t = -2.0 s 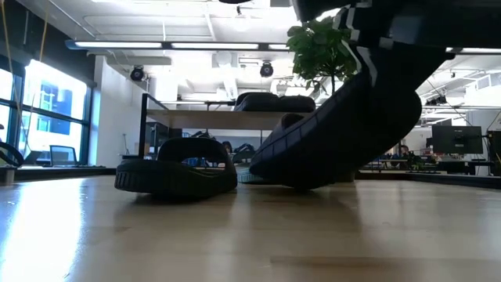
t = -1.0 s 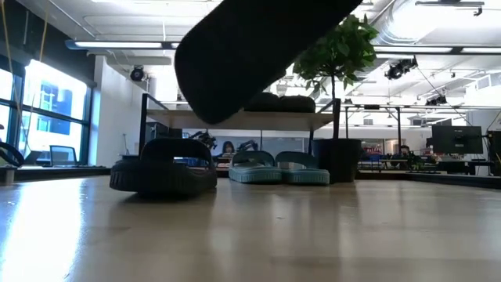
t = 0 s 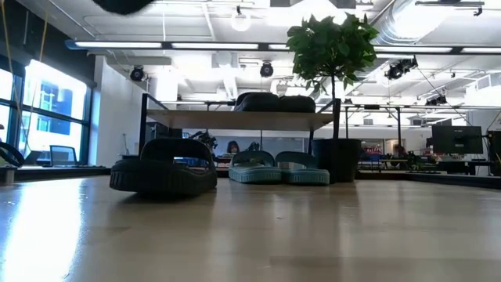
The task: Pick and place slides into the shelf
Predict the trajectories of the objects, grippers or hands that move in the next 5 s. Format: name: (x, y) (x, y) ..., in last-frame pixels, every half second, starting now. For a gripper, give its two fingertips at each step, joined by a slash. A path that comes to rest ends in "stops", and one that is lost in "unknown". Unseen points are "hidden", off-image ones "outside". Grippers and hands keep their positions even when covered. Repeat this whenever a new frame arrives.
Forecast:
black slide sandal: (125, 3) hidden hidden hidden hidden hidden hidden (110, 8) (106, 6) hidden hidden

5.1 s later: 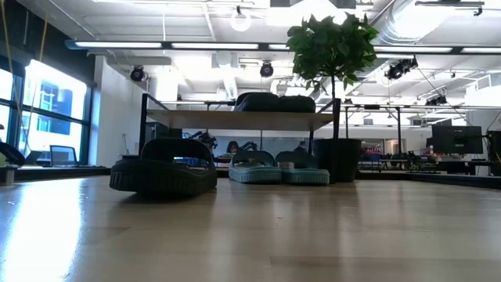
black slide sandal: hidden hidden hidden hidden hidden hidden hidden hidden (103, 6) (121, 12) (99, 41)

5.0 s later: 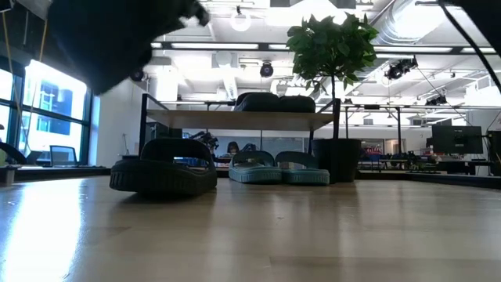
black slide sandal: (99, 41) (103, 89) (102, 96) (116, 112) (113, 117) (103, 128) (83, 142) (62, 147) (50, 156) (47, 164) (45, 166)
black slide sandal: (164, 169) (164, 169) (164, 169) (172, 169) (175, 169) (178, 169) stops
right gripper: (119, 45)/(127, 49) (127, 96)/(135, 99) (132, 108)/(139, 111) (152, 135)/(159, 138) (148, 139)/(156, 141) (137, 143)/(145, 145) (117, 139)/(126, 143) (93, 129)/(105, 136) (75, 126)/(103, 135) (78, 113)/(112, 125) outside

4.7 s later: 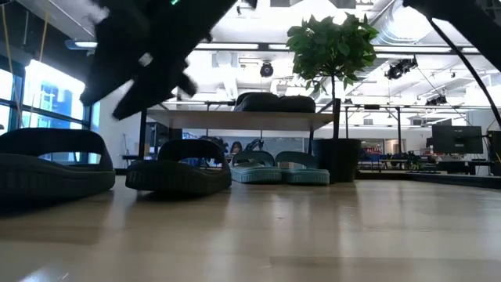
black slide sandal: (45, 166) (45, 166) (45, 166) (45, 166) (45, 166) (45, 166) (70, 167) (94, 168) (97, 168) (100, 168) (107, 168)
black slide sandal: (179, 169) (179, 169) (179, 169) (179, 169) (179, 169) (179, 169) (189, 170) (199, 170) (203, 170) (207, 170) (210, 170)
right gripper: (83, 103)/(115, 118) outside outside outside outside (446, 32)/(451, 31) (443, 39)/(448, 38) (441, 45)/(445, 45) (395, 79)/(400, 80) (349, 113)/(354, 115) (310, 140)/(316, 144)

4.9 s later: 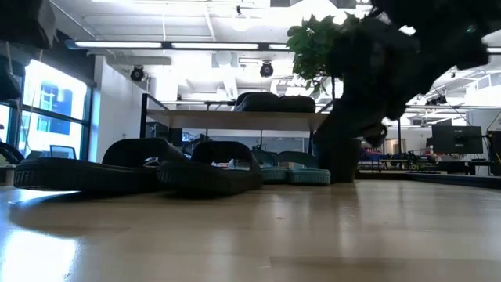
black slide sandal: (102, 168) (129, 168) (157, 167) (178, 166) (185, 165) (186, 165) (185, 165) (182, 165) stops
black slide sandal: (210, 170) (210, 170) (210, 170) (210, 170) (210, 170) (210, 170) (206, 170) (197, 170) (189, 169) stops
left gripper: outside (91, 177)/(97, 175) (119, 172)/(126, 171) (152, 167)/(159, 166) (156, 169)/(162, 167) (114, 108)/(120, 106) (83, 58)/(89, 57) (86, 50)/(91, 49) (89, 42)/(94, 41) (86, 43)/(90, 42) (82, 44)/(87, 43)
right gripper: (312, 139)/(318, 143) (302, 144)/(307, 149) (300, 145)/(305, 150) (303, 144)/(308, 149) (305, 143)/(310, 148) (283, 152)/(289, 157) (261, 159)/(267, 163) (247, 160)/(253, 163) (233, 161)/(239, 164) (204, 157)/(210, 160) (176, 153)/(181, 157)

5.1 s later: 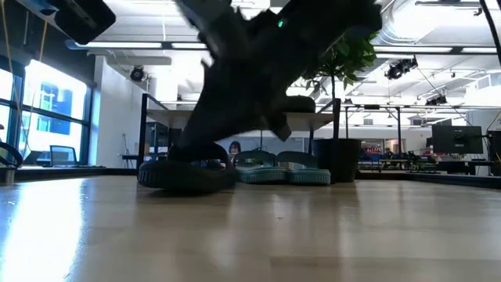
black slide sandal: (188, 169) (195, 169) stops
left gripper: (81, 44)/(86, 43) (81, 44)/(86, 43) (82, 44)/(87, 43) (83, 44)/(88, 43) (93, 54)/(97, 52) (102, 65)/(107, 62) (99, 89)/(105, 85) (104, 100)/(111, 96) (110, 121)/(122, 113) (118, 132)/(126, 123) (120, 132)/(128, 123)
right gripper: (170, 152)/(175, 156) (165, 171)/(172, 174) (166, 182)/(174, 186) (175, 183)/(182, 186) (174, 181)/(181, 184) (173, 180)/(180, 183) (173, 179)/(180, 183) (172, 167)/(179, 171) (173, 144)/(179, 147) (182, 161)/(189, 163) (182, 161)/(189, 163)

